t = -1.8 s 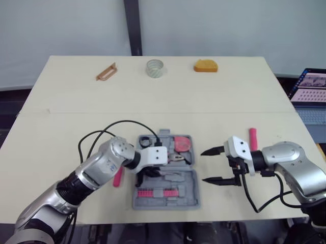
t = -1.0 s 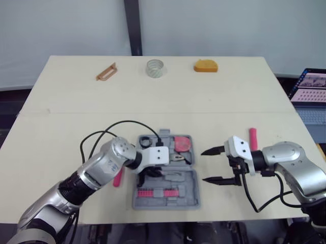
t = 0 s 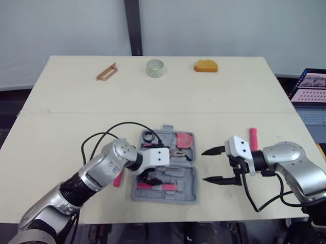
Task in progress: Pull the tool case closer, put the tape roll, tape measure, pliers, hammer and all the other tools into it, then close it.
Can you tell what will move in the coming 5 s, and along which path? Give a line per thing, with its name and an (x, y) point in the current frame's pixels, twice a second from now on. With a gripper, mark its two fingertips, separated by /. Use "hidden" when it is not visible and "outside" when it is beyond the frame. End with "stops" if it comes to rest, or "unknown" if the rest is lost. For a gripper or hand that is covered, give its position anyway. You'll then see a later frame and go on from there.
left gripper: (159, 166)/(163, 182) (157, 157)/(161, 176) (153, 151)/(154, 168) (158, 162)/(159, 171) (163, 170)/(163, 172) (163, 167)/(163, 169) stops

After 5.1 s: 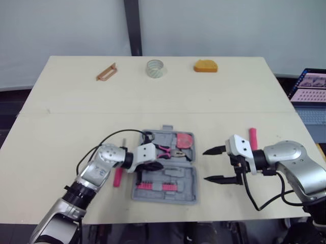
left gripper: (164, 166)/(164, 168) (164, 168)/(164, 170) (165, 170)/(165, 172) (165, 171)/(165, 174) (165, 171)/(166, 175) (163, 162)/(165, 173) (117, 154)/(126, 170) (60, 161)/(76, 170) (39, 163)/(59, 170) (72, 151)/(88, 162) (148, 135)/(155, 157)
right gripper: (202, 154)/(204, 178) (202, 154)/(204, 178) (203, 154)/(204, 178) (203, 153)/(204, 177) (204, 151)/(204, 175) (207, 146)/(206, 170) (238, 146)/(232, 163) (277, 152)/(264, 160) (294, 155)/(278, 159) (287, 154)/(270, 156) (273, 153)/(257, 152)

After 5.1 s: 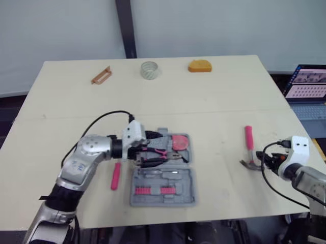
pink-handled hammer: (250, 149) (252, 149) (252, 149) (250, 147) (238, 140) (191, 155) (175, 164) (169, 170) (163, 176) (162, 179) (162, 180)
left gripper: (164, 135)/(168, 160) (180, 139)/(184, 165) (181, 139)/(184, 165) (180, 136)/(184, 162) (173, 133)/(177, 159) (135, 151)/(139, 176) (122, 159)/(126, 185) (116, 163)/(122, 190) (110, 168)/(117, 195) (108, 168)/(115, 194) (107, 167)/(115, 193)
right gripper: (271, 154)/(256, 152) (261, 156)/(247, 154) (260, 160)/(247, 158) (254, 157)/(249, 157) (245, 148)/(240, 149) (203, 158)/(201, 161) (190, 164)/(189, 168) (186, 169)/(185, 173) (182, 174)/(182, 178) (182, 176)/(181, 181) (182, 177)/(181, 182)

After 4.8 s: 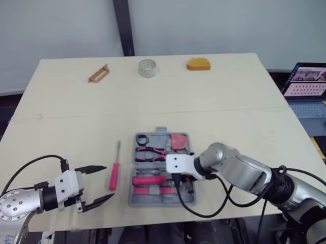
left gripper: (107, 167)/(115, 193) (107, 166)/(115, 193) (107, 166)/(115, 192) (108, 165)/(115, 192) (111, 163)/(118, 189) (114, 161)/(121, 187) (114, 161)/(121, 186) (114, 161)/(121, 186) (114, 160)/(121, 186) (77, 163)/(91, 180) (41, 166)/(62, 175)
right gripper: (182, 177)/(181, 182) (182, 177)/(181, 182) (181, 176)/(181, 184) (178, 173)/(178, 186) (166, 173)/(166, 181) (153, 174)/(154, 176) (154, 177)/(155, 179) (154, 180)/(155, 182) (155, 181)/(155, 183) (205, 166)/(200, 173) (256, 151)/(244, 163)

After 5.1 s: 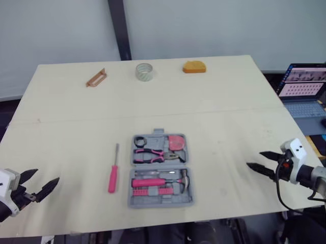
pink-handled screwdriver: (114, 170) (114, 170) (114, 170) (118, 167) (119, 167) (119, 166) (117, 164) (110, 159) (129, 166) (148, 185) (155, 192)
left gripper: (38, 169)/(60, 177) (43, 167)/(64, 176) (81, 161)/(102, 168) (98, 165)/(119, 168) (106, 166)/(128, 167) (112, 169)/(126, 167) (112, 168)/(121, 168) (104, 162)/(112, 164) (120, 165)/(124, 173) (142, 180)/(144, 191) (149, 186)/(151, 197)
right gripper: (259, 152)/(247, 163) (259, 150)/(246, 160) (229, 138)/(219, 153) (201, 133)/(197, 154) (191, 139)/(192, 165) (190, 139)/(192, 166) (190, 139)/(192, 166) (191, 139)/(193, 165) (204, 151)/(208, 178) (206, 164)/(211, 192) (207, 168)/(213, 198)

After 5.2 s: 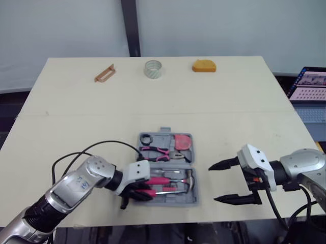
pink-handled screwdriver: (157, 193) (162, 196) (164, 196) stops
left gripper: (151, 188)/(153, 198) (156, 190)/(158, 200) (158, 190)/(160, 201) (160, 191)/(162, 201) (162, 191)/(164, 201) (162, 190)/(164, 202) (162, 189)/(164, 203) (162, 184)/(163, 198) (161, 188)/(162, 195) (159, 195)/(160, 197) (159, 195)/(159, 197)

